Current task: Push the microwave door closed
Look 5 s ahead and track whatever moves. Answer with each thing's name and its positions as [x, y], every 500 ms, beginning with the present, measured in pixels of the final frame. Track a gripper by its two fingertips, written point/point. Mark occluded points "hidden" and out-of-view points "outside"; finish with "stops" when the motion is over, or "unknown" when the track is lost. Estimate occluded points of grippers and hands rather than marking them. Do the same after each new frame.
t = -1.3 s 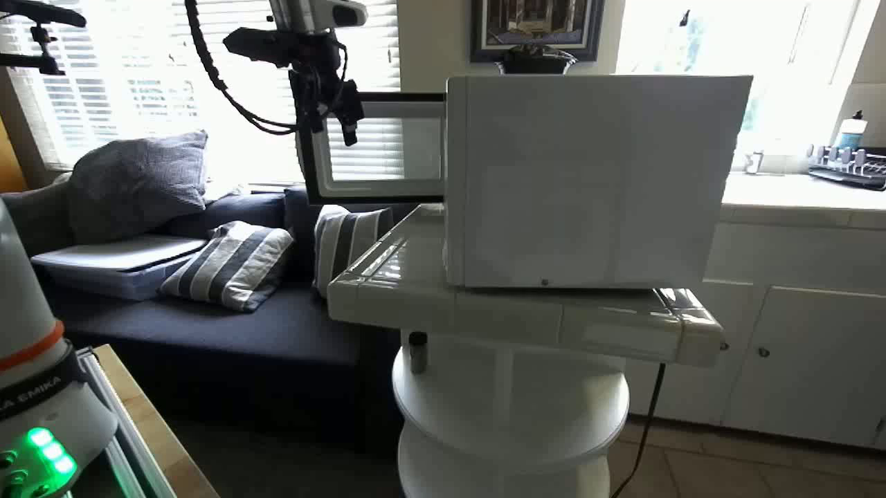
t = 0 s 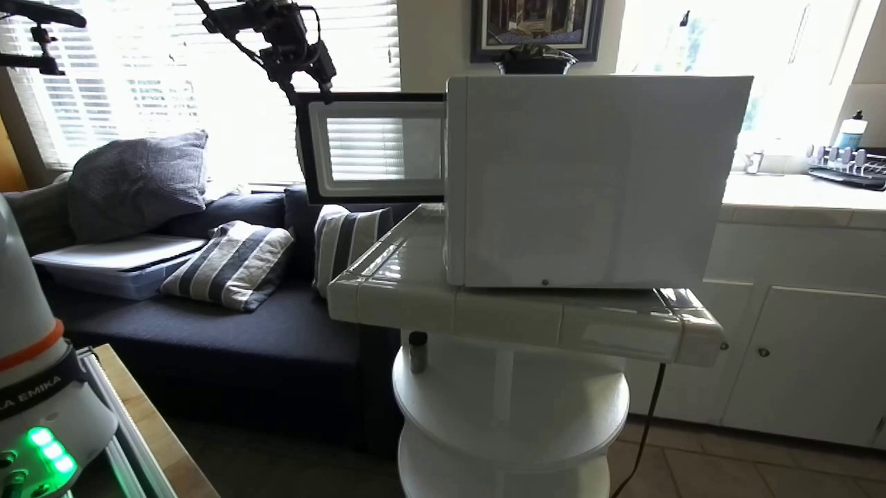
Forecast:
microwave door: [374, 147] [374, 147] [374, 147] [374, 147] [374, 147] [374, 147] [372, 147] [369, 149] [372, 152] [383, 156] [404, 160]
gripper: [330, 104]/[298, 105] [335, 75]/[308, 85] [323, 74]/[313, 77] [315, 80]/[314, 80] [315, 89]/[315, 89] [316, 94]/[316, 95] [317, 101]/[317, 101] [315, 103]/[315, 103] [325, 99]/[325, 99] [350, 110]/[350, 110] [388, 104]/[388, 104]

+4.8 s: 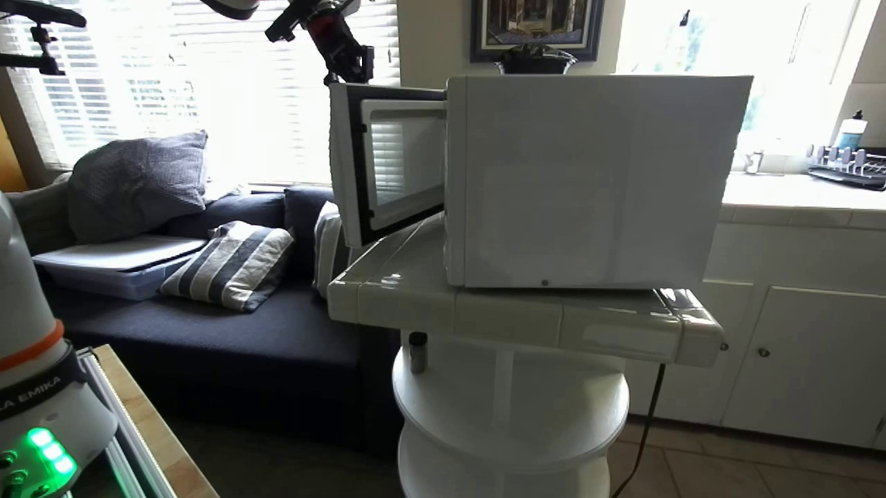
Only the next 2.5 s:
microwave door: [389, 158] [426, 163] [447, 166] stops
gripper: [371, 107]/[371, 107] [413, 117]/[413, 117] [441, 130]/[440, 130] [411, 155]/[410, 156] [341, 132]/[340, 132] [328, 95]/[316, 96]

